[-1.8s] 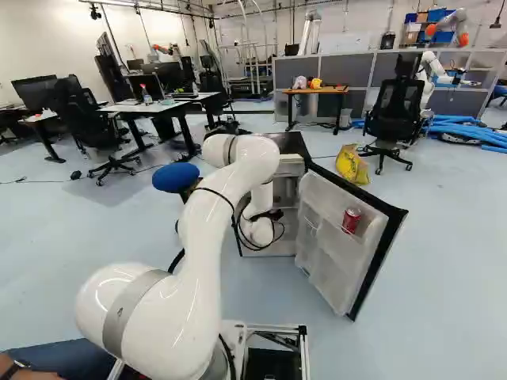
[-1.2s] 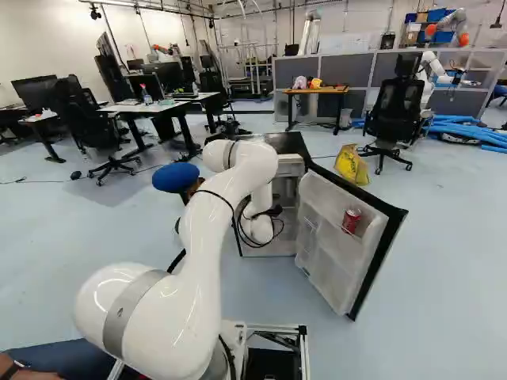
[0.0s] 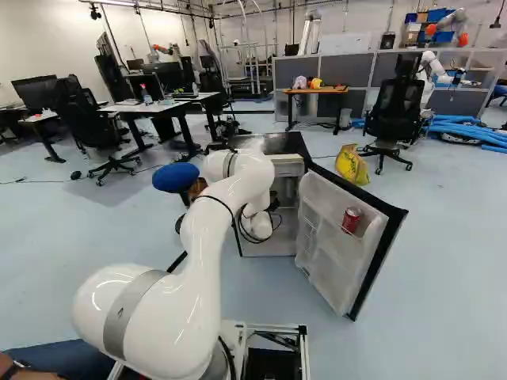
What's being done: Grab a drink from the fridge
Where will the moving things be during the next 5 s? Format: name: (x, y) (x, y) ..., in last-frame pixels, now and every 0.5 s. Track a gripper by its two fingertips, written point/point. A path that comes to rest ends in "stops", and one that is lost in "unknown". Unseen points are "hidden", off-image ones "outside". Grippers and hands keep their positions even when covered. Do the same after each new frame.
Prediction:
robot gripper: (246, 209)/(275, 209) (246, 207)/(275, 207) (246, 207)/(275, 207) (246, 201)/(275, 201) (246, 199)/(275, 199) (244, 196)/(273, 195) stops

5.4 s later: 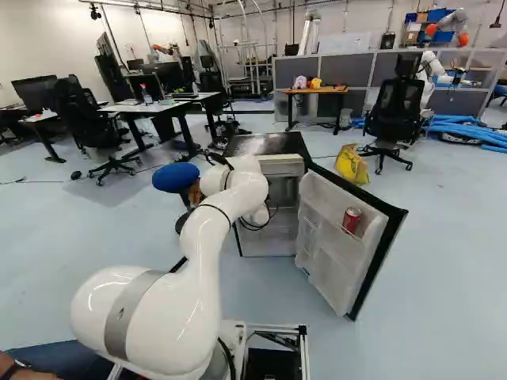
robot gripper: (242, 196)/(269, 196) (242, 194)/(270, 194) (243, 193)/(271, 193) (243, 193)/(272, 192) (244, 192)/(272, 191) (244, 192)/(272, 191) (244, 191)/(271, 190) (244, 191)/(271, 190) (247, 191)/(268, 191) (249, 192)/(266, 191) (251, 192)/(263, 192)

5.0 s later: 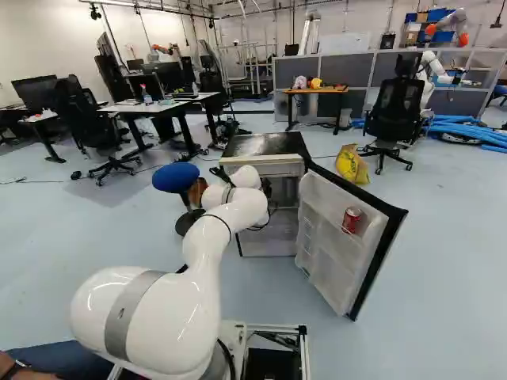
robot gripper: (251, 192)/(263, 192) (251, 192)/(263, 192) (250, 192)/(262, 192) (250, 191)/(262, 191) (250, 190)/(261, 190) (249, 191)/(261, 191) (247, 192)/(259, 192) (246, 194)/(258, 194) (245, 196)/(257, 196) stops

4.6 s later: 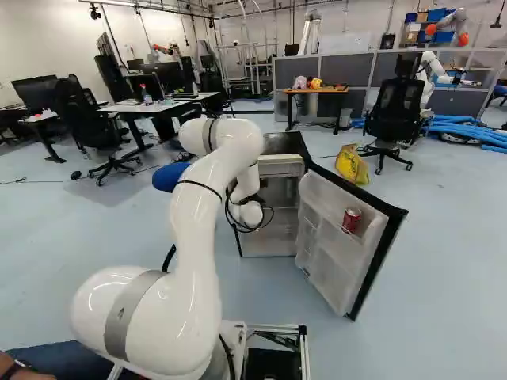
red soda can: hidden hidden hidden hidden (245, 199) (244, 194) (244, 189) (245, 183) (246, 177) (248, 170) (250, 160)
robot gripper: (244, 197)/(257, 197) (243, 198)/(255, 198) (241, 199)/(254, 199) (240, 200)/(253, 200) (238, 199)/(252, 199) (238, 195)/(252, 195) (238, 190)/(251, 190) (239, 184)/(252, 184) (239, 178)/(254, 178) (241, 171)/(255, 171) (243, 162)/(258, 162)

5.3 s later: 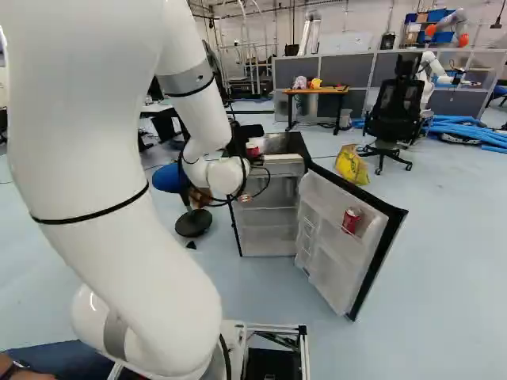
red soda can: (252, 154) (254, 146) (256, 140) (257, 141) (256, 140) (254, 140) stops
robot gripper: (245, 156)/(259, 156) (247, 148)/(261, 148) (249, 142)/(263, 142) (250, 142)/(264, 142) (249, 141)/(262, 141) (247, 140)/(260, 140) (246, 141)/(259, 140) (244, 142)/(259, 141) (237, 142)/(266, 141) (236, 144)/(266, 143) (236, 146)/(268, 145)

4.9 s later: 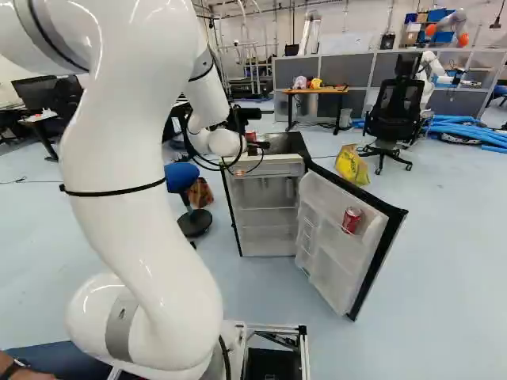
robot gripper: (236, 145)/(268, 144) (237, 149)/(271, 148) (244, 153)/(279, 153) (255, 157)/(289, 160) (272, 158)/(301, 165) (289, 160)/(313, 170) (306, 169)/(326, 178) (320, 176)/(336, 187) (336, 177)/(349, 188) (351, 173)/(363, 186) (360, 170)/(372, 183)

